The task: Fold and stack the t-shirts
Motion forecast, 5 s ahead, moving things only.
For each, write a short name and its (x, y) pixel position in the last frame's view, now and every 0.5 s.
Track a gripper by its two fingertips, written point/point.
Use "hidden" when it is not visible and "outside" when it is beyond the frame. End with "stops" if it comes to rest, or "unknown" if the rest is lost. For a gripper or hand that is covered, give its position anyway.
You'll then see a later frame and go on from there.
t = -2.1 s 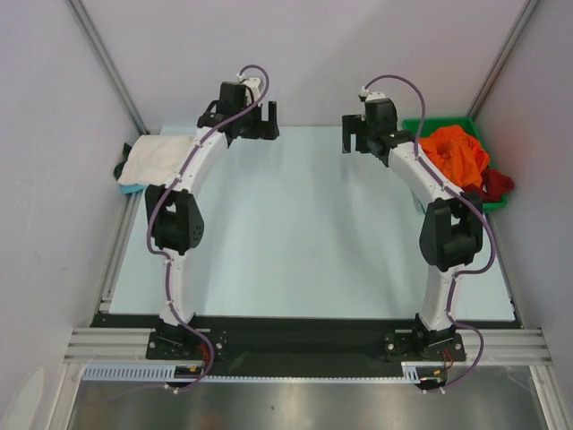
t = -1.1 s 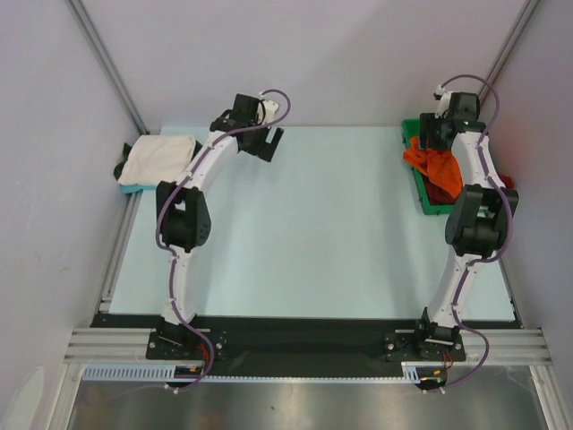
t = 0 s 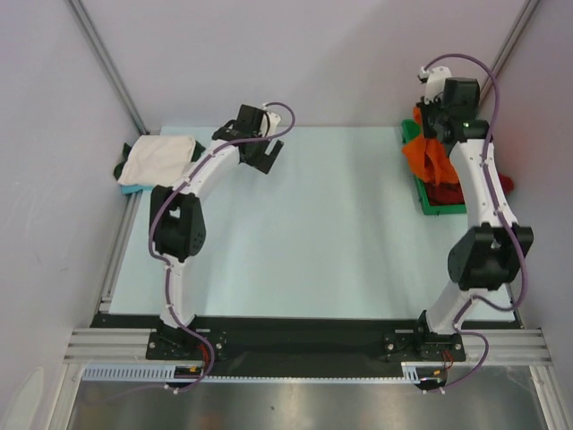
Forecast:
orange t-shirt: (439, 152) (343, 175) (343, 231) (343, 231) (343, 231) (345, 228) (342, 209) (334, 193) (344, 201) (338, 194) (331, 189)
robot's left gripper: (241, 154)/(265, 167) (195, 170)/(224, 181) (193, 174)/(222, 187) (201, 179)/(227, 193) (203, 178)/(229, 192) (208, 178)/(233, 193) (241, 180)/(263, 199) (247, 190)/(267, 207) (279, 212)/(294, 225) (290, 215)/(290, 215) (250, 167)/(250, 167)
robot's right gripper: (426, 124)/(426, 124) (357, 126)/(357, 126) (348, 207)/(361, 193) (370, 231)/(381, 223) (370, 213)/(379, 209) (372, 203)/(372, 203) (342, 151)/(342, 151) (364, 130)/(364, 130) (381, 137)/(381, 137) (382, 135)/(382, 135) (389, 115)/(389, 115)

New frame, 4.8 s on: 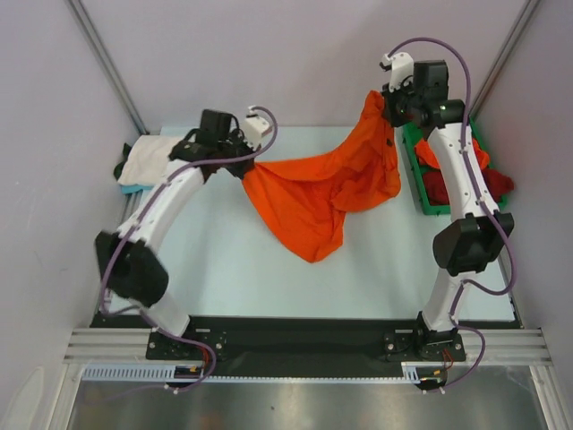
orange t-shirt: (329, 185) (333, 195) (322, 195) (322, 199) (321, 200) (321, 200) (321, 200) (321, 200) (324, 190) (321, 205) (317, 221)
robot's left gripper: (255, 168)/(255, 168) (239, 220)/(239, 220) (232, 181)/(232, 181) (238, 165)/(254, 176) (221, 176)/(233, 178) (236, 185)/(244, 185) (240, 181)/(246, 182) (241, 183)/(241, 183) (238, 182)/(238, 182) (211, 157)/(211, 157) (172, 138)/(172, 138)
robot's right gripper: (385, 114)/(385, 114) (386, 143)/(386, 143) (393, 145)/(393, 145) (386, 154)/(386, 154) (368, 154)/(368, 154) (363, 155)/(363, 155) (360, 157)/(360, 157) (361, 158)/(361, 158) (375, 136)/(375, 136) (411, 122)/(411, 122) (440, 139)/(440, 139)

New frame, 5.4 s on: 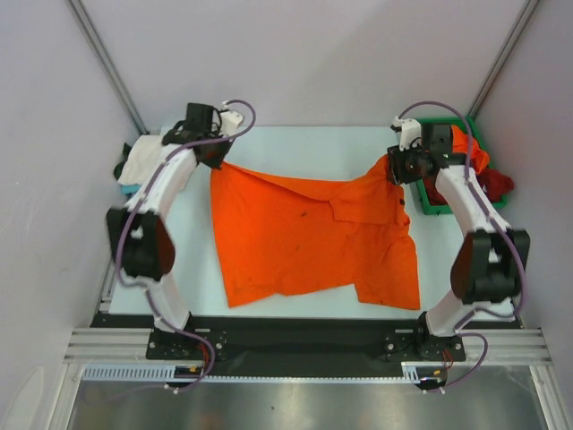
orange t-shirt: (313, 236) (313, 238) (313, 239) (313, 239) (313, 239) (313, 239) (313, 239) (313, 239) (313, 238) (315, 222) (307, 175)
robot's left gripper: (220, 162)/(220, 162) (230, 170)/(230, 170) (229, 172)/(229, 172) (229, 172)/(229, 172) (228, 172)/(228, 172) (227, 172)/(227, 172) (227, 171)/(227, 171) (227, 171)/(227, 171) (228, 171)/(228, 171) (230, 141)/(230, 141) (174, 112)/(174, 112)
robot's right gripper: (388, 177)/(397, 174) (392, 175)/(397, 172) (379, 209)/(383, 208) (379, 214)/(383, 212) (378, 218)/(382, 216) (380, 220)/(382, 219) (379, 222)/(381, 221) (378, 214)/(379, 213) (380, 196)/(380, 196) (403, 118)/(403, 118) (447, 79)/(447, 79)

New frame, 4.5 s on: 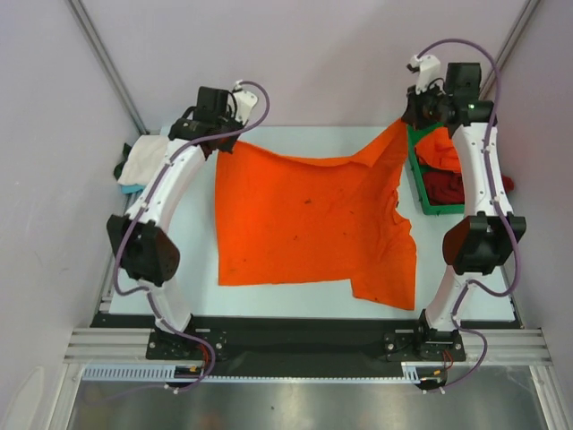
orange t-shirt: (315, 221) (306, 172) (311, 191) (310, 241) (306, 257) (302, 220) (301, 214) (300, 212) (300, 217) (300, 221) (304, 206)
robot's left gripper: (230, 141)/(230, 141) (174, 112)/(174, 112) (105, 130)/(105, 130) (155, 133)/(155, 133) (216, 183)/(216, 183) (215, 153)/(215, 153) (213, 148)/(213, 148) (208, 148)/(208, 148) (205, 168)/(205, 168) (205, 176)/(205, 176) (210, 133)/(210, 133)
robot's right gripper: (403, 118)/(403, 118) (447, 79)/(447, 79) (534, 119)/(534, 119) (474, 98)/(474, 98) (406, 169)/(406, 169) (384, 136)/(384, 136) (378, 139)/(378, 139) (385, 137)/(385, 137) (388, 157)/(388, 157) (389, 178)/(389, 178) (413, 111)/(413, 111)

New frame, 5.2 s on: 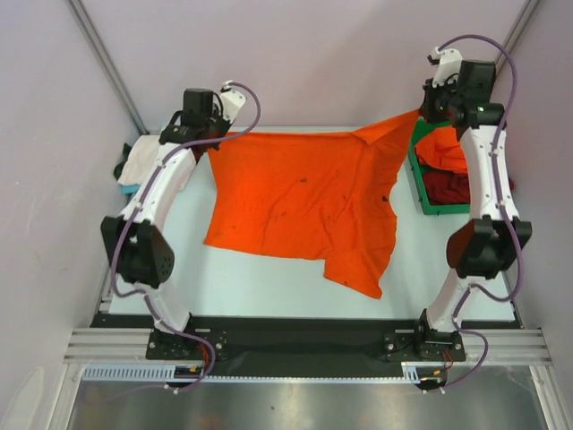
orange t-shirt: (307, 195) (312, 185) (312, 189) (315, 184) (318, 147) (318, 174) (324, 243) (304, 269) (303, 237) (298, 201) (312, 169)
robot's left gripper: (214, 133)/(214, 133) (166, 126)/(166, 126) (114, 91)/(114, 91) (189, 124)/(189, 124) (172, 99)/(172, 99) (123, 124)/(123, 124) (175, 156)/(175, 156) (211, 203)/(211, 203) (215, 176)/(215, 176) (214, 130)/(214, 130) (221, 109)/(221, 109)
robot's right gripper: (422, 110)/(422, 110) (478, 117)/(478, 117) (545, 88)/(545, 88) (461, 96)/(461, 96) (479, 65)/(479, 65) (559, 113)/(559, 113) (491, 112)/(491, 112) (407, 189)/(407, 189) (396, 156)/(396, 156) (398, 126)/(398, 126) (441, 73)/(441, 73)

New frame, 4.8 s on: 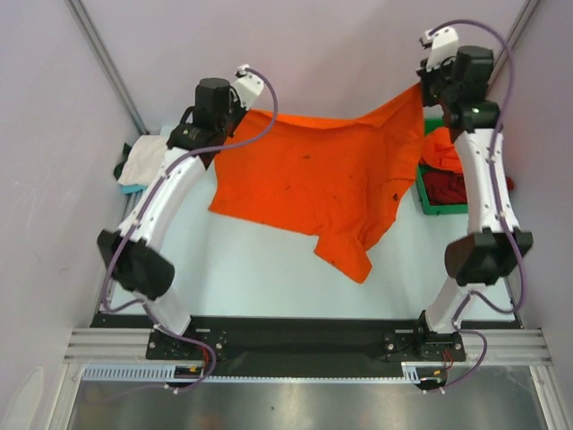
orange t-shirt: (318, 177) (300, 151) (333, 225) (311, 265) (304, 252) (300, 236) (298, 221) (298, 218) (297, 219) (297, 221) (297, 227)
robot's left gripper: (225, 111)/(225, 111) (136, 108)/(136, 108) (119, 114)/(119, 114) (211, 210)/(211, 210) (216, 184)/(216, 184) (210, 175)/(210, 175) (213, 159)/(213, 159) (214, 151)/(214, 151) (213, 158)/(213, 158) (211, 166)/(211, 166) (207, 172)/(207, 172)
robot's right gripper: (422, 84)/(422, 84) (521, 100)/(521, 100) outside (413, 187)/(413, 187) (398, 157)/(398, 157) (386, 152)/(386, 152) (387, 139)/(387, 139) (384, 138)/(384, 138) (379, 140)/(379, 140) (381, 148)/(381, 148) (382, 161)/(382, 161)

